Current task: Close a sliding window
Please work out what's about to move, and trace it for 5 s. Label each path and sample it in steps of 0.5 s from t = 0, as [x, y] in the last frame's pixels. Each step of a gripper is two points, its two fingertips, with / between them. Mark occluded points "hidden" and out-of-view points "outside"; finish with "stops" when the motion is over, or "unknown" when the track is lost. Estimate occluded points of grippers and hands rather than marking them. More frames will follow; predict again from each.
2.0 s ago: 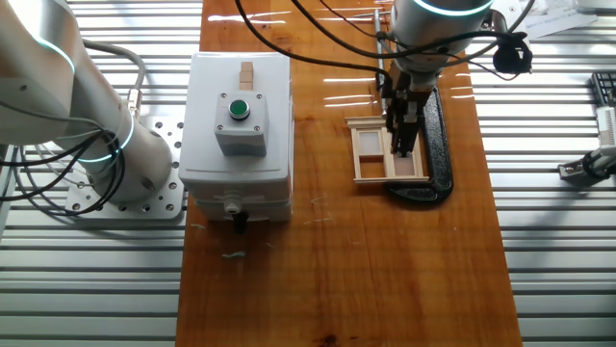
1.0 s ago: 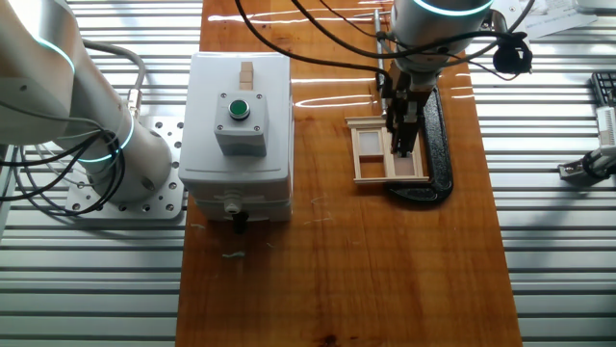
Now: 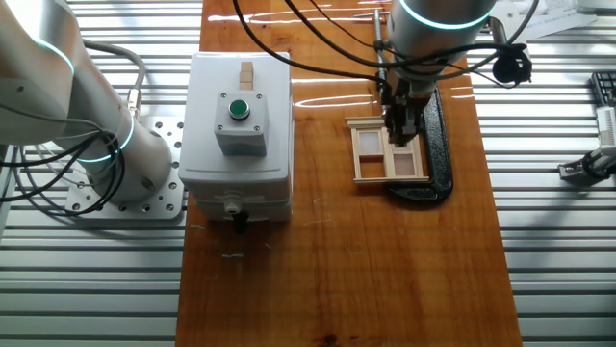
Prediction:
gripper: [391, 115]/[394, 139] [392, 127]/[392, 127] [393, 128]/[393, 128] [391, 128]/[391, 128] [390, 119]/[390, 119] [370, 121]/[370, 121] [372, 119]/[372, 119] [369, 125]/[369, 125] [367, 131]/[367, 131] [368, 136]/[368, 136] [368, 139]/[368, 139]

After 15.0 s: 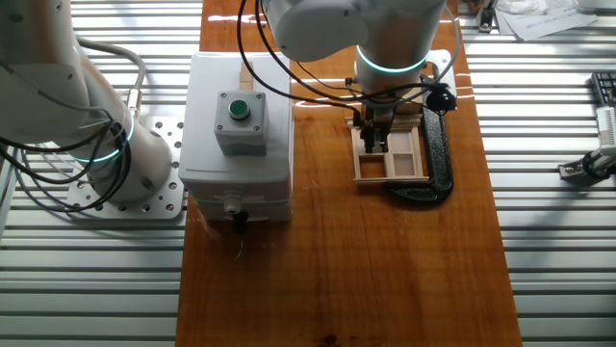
gripper: [369, 146]/[369, 146] [369, 146]/[369, 146] [369, 148]/[369, 148] [369, 150]/[369, 150] [369, 150]/[369, 150] [369, 151]/[369, 151] [369, 154]/[369, 154] [369, 157]/[369, 157] stops

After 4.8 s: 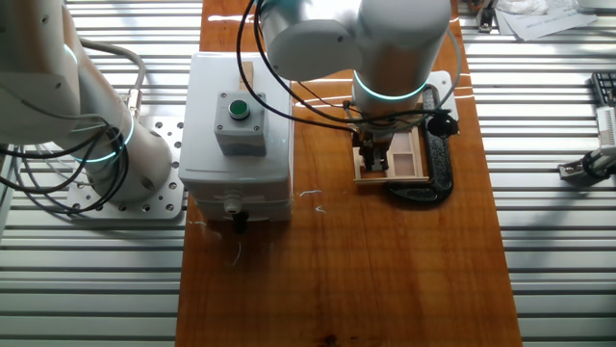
gripper: [368, 161]/[368, 161] [368, 162]/[368, 162] [369, 165]/[369, 165] [369, 167]/[369, 167] [369, 169]/[369, 169] [369, 173]/[369, 173] stops

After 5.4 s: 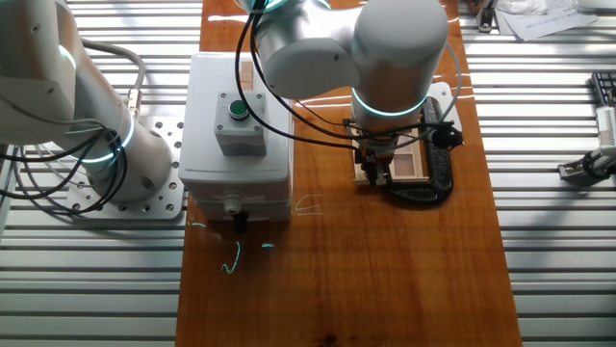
gripper: [370, 174]/[370, 174] [370, 174]/[371, 175] [370, 174]/[371, 175] [370, 174]/[370, 175] [370, 174]/[370, 175] [370, 174]/[370, 175] [370, 174]/[370, 175] [370, 174]/[370, 175] [384, 161]/[384, 161] [384, 155]/[384, 155] [386, 150]/[386, 150]

